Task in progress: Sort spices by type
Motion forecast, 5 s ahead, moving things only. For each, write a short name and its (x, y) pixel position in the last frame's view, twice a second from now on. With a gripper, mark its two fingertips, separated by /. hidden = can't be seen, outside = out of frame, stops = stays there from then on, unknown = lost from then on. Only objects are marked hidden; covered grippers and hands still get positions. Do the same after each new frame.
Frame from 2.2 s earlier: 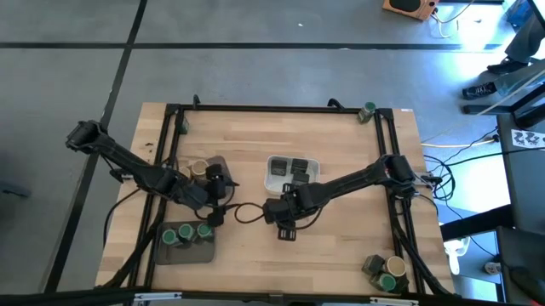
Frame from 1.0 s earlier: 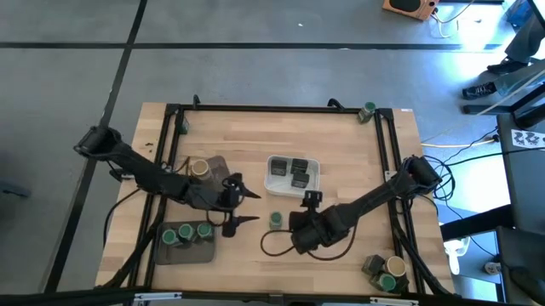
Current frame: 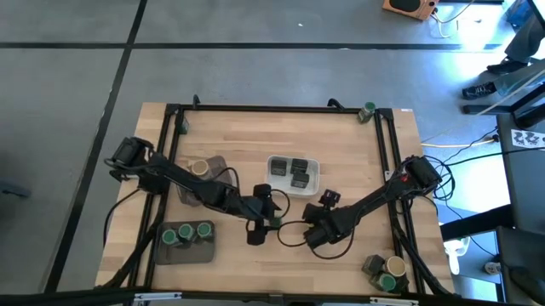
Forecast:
green-lidded spice jar: (276, 221) (273, 216) (278, 210) hidden hidden hidden hidden hidden (265, 218) stops
robot's left gripper: (281, 211)/(279, 228) (280, 208)/(278, 226) (276, 209)/(269, 225) (284, 203)/(275, 218) (286, 208)/(274, 220) (282, 208)/(273, 219) (283, 222)/(279, 232) (283, 224)/(280, 235) (272, 216)/(269, 228) stops
robot's right gripper: (313, 217)/(319, 202) (311, 216)/(318, 202) (310, 217)/(317, 202) (309, 218)/(315, 203) (309, 217)/(315, 203) (308, 218)/(314, 203) (308, 220)/(314, 205) (304, 228)/(309, 211) (288, 223)/(294, 206) (271, 228)/(274, 209) (263, 222)/(266, 202)

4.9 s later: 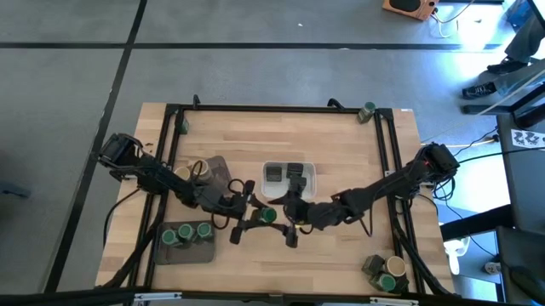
green-lidded spice jar: (265, 215) (266, 214) (268, 216) (275, 225) stops
robot's left gripper: (272, 212)/(269, 225) (273, 211)/(270, 224) (270, 210)/(266, 228) (259, 213)/(255, 231) (259, 212)/(255, 229) (260, 212)/(256, 229) (275, 209)/(273, 227) (282, 202)/(281, 220) (282, 204)/(281, 224) (282, 210)/(279, 233) (284, 217)/(282, 238)
robot's right gripper: (265, 221)/(268, 202) (262, 219)/(264, 206) (265, 222)/(266, 209) (271, 232)/(271, 220) (274, 231)/(275, 219) (274, 234)/(274, 216) (299, 227)/(303, 207) (307, 226)/(314, 207) (307, 223)/(314, 205) stops

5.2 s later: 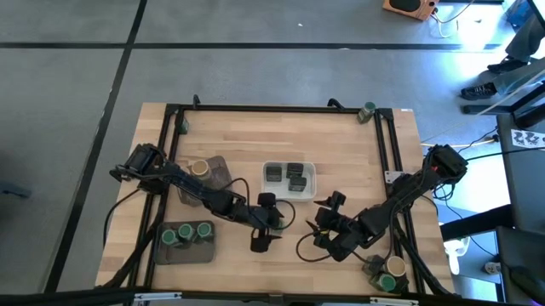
green-lidded spice jar: (278, 226) (272, 225) (233, 234) (202, 243) (199, 245) (202, 241) stops
robot's left gripper: (284, 218)/(282, 237) (283, 224)/(280, 235) (243, 231)/(239, 243) (207, 240)/(205, 253) (208, 241)/(205, 253) (210, 238)/(208, 250) (213, 232)/(210, 249) (210, 229)/(207, 246) (226, 192)/(229, 209) (230, 172)/(234, 188) (229, 162)/(234, 177)
robot's right gripper: (306, 220)/(314, 203) (304, 216)/(313, 199) (303, 214)/(312, 197) (302, 207)/(313, 191) (300, 204)/(311, 188) (300, 203)/(312, 187) (300, 203)/(312, 187) (298, 208)/(309, 191) (299, 169)/(313, 156) (321, 121)/(336, 111) (358, 92)/(374, 84)

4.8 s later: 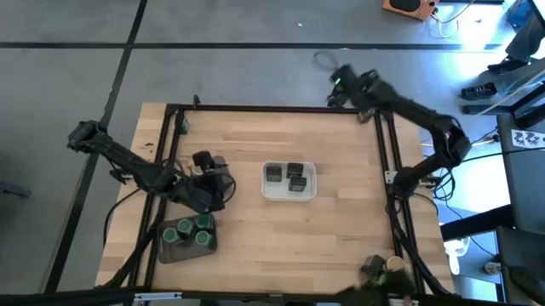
green-lidded spice jar: (366, 112) (366, 112) (366, 112) (360, 114) (353, 116) hidden hidden hidden hidden hidden hidden
robot's left gripper: (229, 166)/(234, 181) (229, 157)/(234, 173) (229, 156)/(234, 171) (229, 156)/(234, 171) (229, 156)/(234, 171) (229, 156)/(234, 171) (233, 172)/(237, 187) (243, 197)/(245, 214) (253, 218)/(255, 235) (257, 225)/(258, 242) (259, 223)/(261, 239)
robot's right gripper: (343, 90)/(359, 81) (361, 103)/(376, 95) (361, 110)/(376, 101) (356, 119)/(370, 111) (352, 120)/(360, 115) (332, 128)/(339, 121) (318, 156)/(323, 147) (312, 188)/(315, 177) (301, 233)/(301, 220) (302, 239)/(302, 227) (299, 242)/(298, 224)

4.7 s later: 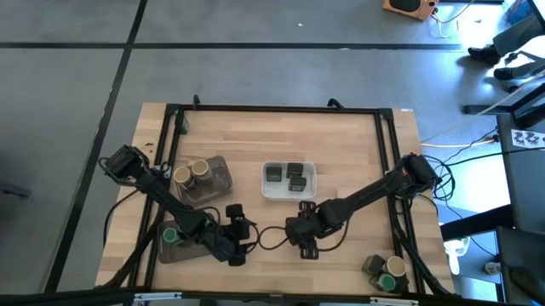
robot's left gripper: (257, 225)/(259, 242) (259, 223)/(261, 239) (259, 223)/(261, 239) (263, 223)/(266, 239) (279, 222)/(281, 243) (297, 225)/(300, 247) (299, 222)/(302, 243) (301, 224)/(303, 242) (300, 226)/(303, 243) (302, 227)/(303, 242) (290, 240)/(290, 252)
robot's right gripper: (299, 241)/(299, 227) (303, 241)/(302, 222) (308, 240)/(307, 219) (320, 233)/(322, 213) (317, 234)/(321, 216) (316, 232)/(320, 214) stops

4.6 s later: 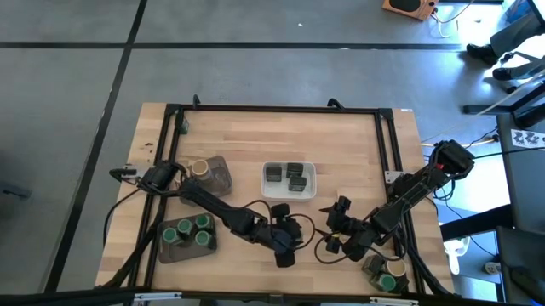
robot's left gripper: (302, 230)/(303, 242) (283, 244)/(283, 258) (233, 263)/(233, 277) (190, 262)/(193, 275) (186, 246)/(188, 260) (187, 246)/(188, 259) (184, 243)/(187, 259) (186, 240)/(188, 257) (209, 228)/(211, 246) (220, 225)/(224, 243) (233, 224)/(237, 243)
robot's right gripper: (314, 229)/(320, 211) (314, 228)/(320, 211) (312, 231)/(318, 214) (311, 227)/(317, 210) (308, 221)/(314, 205) (308, 221)/(314, 204) (308, 221)/(314, 205) (308, 224)/(314, 207) (308, 229)/(314, 212) (321, 244)/(322, 224) (355, 256)/(353, 235)

